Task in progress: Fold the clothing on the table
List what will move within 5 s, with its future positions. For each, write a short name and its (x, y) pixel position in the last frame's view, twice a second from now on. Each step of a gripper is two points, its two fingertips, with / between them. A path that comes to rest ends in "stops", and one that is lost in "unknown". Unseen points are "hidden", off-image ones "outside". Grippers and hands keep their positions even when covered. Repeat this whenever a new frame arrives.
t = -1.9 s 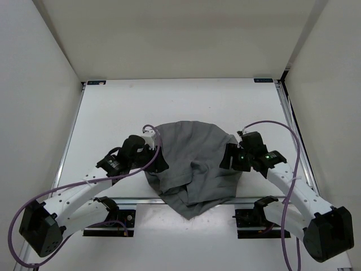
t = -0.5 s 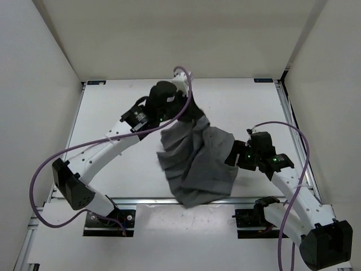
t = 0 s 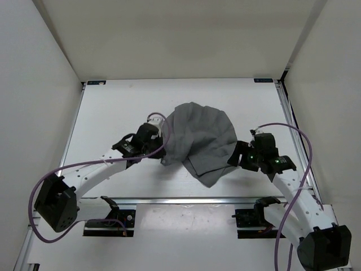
gray pleated skirt: (200, 140) (187, 146) (187, 146) (188, 146) (189, 146) (191, 147) (190, 148) (190, 148) (197, 125) (196, 120) (195, 141)
robot's left gripper: (165, 152)/(165, 152) (147, 159)/(147, 159) (148, 161)/(148, 161) (148, 161)/(148, 161) (148, 160)/(148, 160) (154, 162)/(154, 162) (151, 165)/(151, 165) (151, 165)/(151, 165) (159, 117)/(159, 117) (156, 107)/(156, 107) (131, 111)/(131, 111)
robot's right gripper: (228, 162)/(240, 165) (207, 173)/(214, 176) (195, 170)/(200, 177) (189, 173)/(192, 179) (192, 166)/(192, 166) (233, 161)/(234, 162) (223, 170)/(229, 173) (222, 173)/(225, 175) (240, 114)/(240, 114) (238, 99)/(238, 99) (244, 108)/(244, 108)

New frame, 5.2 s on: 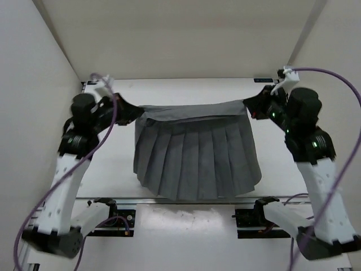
gray pleated skirt: (197, 152) (197, 133) (196, 138) (195, 147) (194, 151) (193, 152) (192, 152) (190, 152) (203, 153) (202, 143) (192, 141)
robot's left gripper: (143, 109)/(143, 109) (161, 101)/(161, 101) (158, 140)/(158, 140) (156, 146)/(156, 146) (151, 148)/(153, 148) (138, 130)/(148, 129) (129, 133)/(138, 131) (145, 146)/(152, 145) (157, 160)/(165, 160) (165, 166)/(172, 166) (161, 138)/(168, 138)
robot's right gripper: (245, 100)/(245, 100) (235, 109)/(235, 109) (229, 132)/(229, 132) (232, 147)/(232, 147) (232, 154)/(233, 154) (242, 141)/(259, 145) (238, 142)/(251, 150) (218, 150)/(223, 153) (234, 149)/(234, 149) (221, 131)/(221, 131) (208, 128)/(208, 128)

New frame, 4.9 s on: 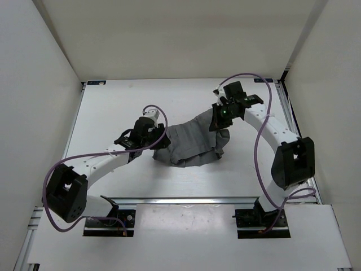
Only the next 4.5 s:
gray pleated skirt: (193, 141) (188, 138) (183, 142) (179, 145) (176, 146) (176, 145) (175, 145) (176, 146) (178, 152) (178, 152)
robot's left gripper: (163, 142)/(170, 142) (163, 147)/(170, 147) (167, 150)/(174, 150) (161, 150)/(167, 150) (147, 128)/(152, 127) (164, 137)/(164, 137) (155, 158)/(155, 158) (155, 165)/(155, 165) (151, 168)/(151, 168) (137, 166)/(152, 163)
robot's right gripper: (211, 129)/(211, 129) (201, 123)/(201, 123) (181, 131)/(181, 131) (166, 136)/(172, 138) (177, 118)/(178, 119) (189, 127)/(189, 127) (184, 125)/(186, 125) (184, 145)/(184, 145) (195, 154)/(195, 154) (223, 139)/(233, 141)

